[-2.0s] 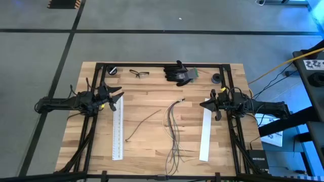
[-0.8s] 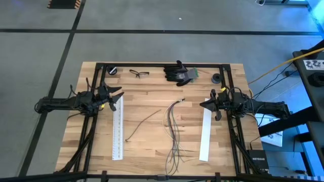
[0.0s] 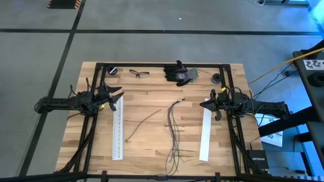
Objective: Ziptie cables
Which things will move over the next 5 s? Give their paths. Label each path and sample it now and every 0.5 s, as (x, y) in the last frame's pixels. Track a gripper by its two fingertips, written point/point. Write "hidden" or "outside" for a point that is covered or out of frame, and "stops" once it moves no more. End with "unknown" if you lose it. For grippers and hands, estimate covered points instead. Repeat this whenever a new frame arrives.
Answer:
robot's left gripper: (122, 88)/(124, 92) (122, 88)/(124, 92) (122, 88)/(124, 92) (122, 88)/(124, 92) (122, 87)/(124, 91) (127, 90)/(129, 95) (140, 105)/(141, 105) (142, 112)/(143, 116) (141, 119)/(142, 123) (144, 122)/(144, 122) (151, 126)/(151, 126)

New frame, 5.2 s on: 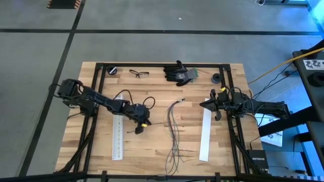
black zip tie: (149, 125) (150, 123) (151, 120) stops
robot's left gripper: (151, 124)/(151, 124) (152, 122)/(152, 122) (153, 113)/(152, 117) (149, 115)/(149, 118) (150, 114)/(150, 118) (151, 114)/(151, 117) (151, 114)/(150, 117) (152, 114)/(152, 117) (150, 114)/(149, 118) (148, 114)/(148, 117) (150, 112)/(150, 115)

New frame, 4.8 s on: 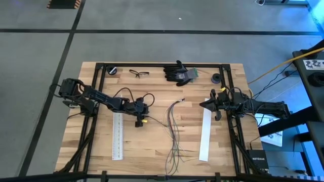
robot's left gripper: (150, 113)/(150, 116) (149, 110)/(150, 113) (153, 107)/(154, 110) (144, 107)/(145, 110) (139, 109)/(140, 112) (136, 109)/(136, 113) (138, 115)/(138, 115) (142, 117)/(142, 117) stops
robot's right gripper: (200, 105)/(200, 105) (200, 105)/(200, 105) (200, 105)/(200, 105) (201, 103)/(201, 103) (202, 101)/(202, 101) (200, 101)/(200, 101) (197, 104)/(197, 104) (180, 110)/(180, 110) (157, 115)/(157, 113) (150, 118)/(149, 114) (151, 117)/(151, 117)

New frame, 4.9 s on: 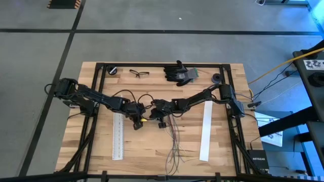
black zip tie: (151, 116) (158, 113) (161, 106) (161, 103) (161, 104) (161, 104) (162, 104) (160, 105) stops
robot's left gripper: (142, 119)/(142, 119) (137, 106)/(138, 109) (138, 99)/(139, 102) (142, 98)/(144, 101) (148, 94)/(149, 98) (148, 93)/(150, 96) (149, 95)/(149, 95) (147, 94)/(147, 94) stops
robot's right gripper: (150, 117)/(150, 117) (157, 114)/(157, 114) (158, 106)/(158, 106) (158, 102)/(158, 102) (158, 102)/(158, 102) (158, 102)/(158, 102) (158, 102)/(158, 102) (160, 102)/(160, 99) (172, 102)/(171, 99) (164, 104)/(162, 103) (163, 111)/(161, 110)

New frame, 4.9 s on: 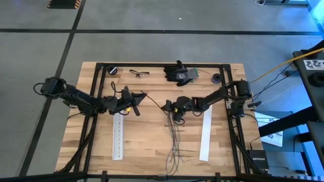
black zip tie: (158, 106) (156, 107) (156, 108) (153, 108) (151, 108) (149, 109) (148, 106) stops
robot's right gripper: (163, 110)/(161, 109) (159, 109)/(157, 109) (158, 111)/(157, 110) (154, 114)/(153, 114) (152, 121)/(152, 121) (148, 117)/(148, 117) (147, 111)/(147, 111) stops

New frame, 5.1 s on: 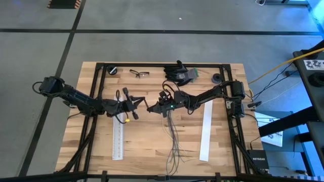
robot's right gripper: (147, 109)/(147, 109) (147, 108)/(147, 108) (146, 108)/(146, 108) (145, 107)/(145, 107) (146, 103)/(146, 103) (145, 102)/(145, 102) (145, 105)/(145, 105) (146, 108)/(146, 108) (152, 102)/(151, 101) (147, 97)/(146, 95) (145, 100)/(144, 98)

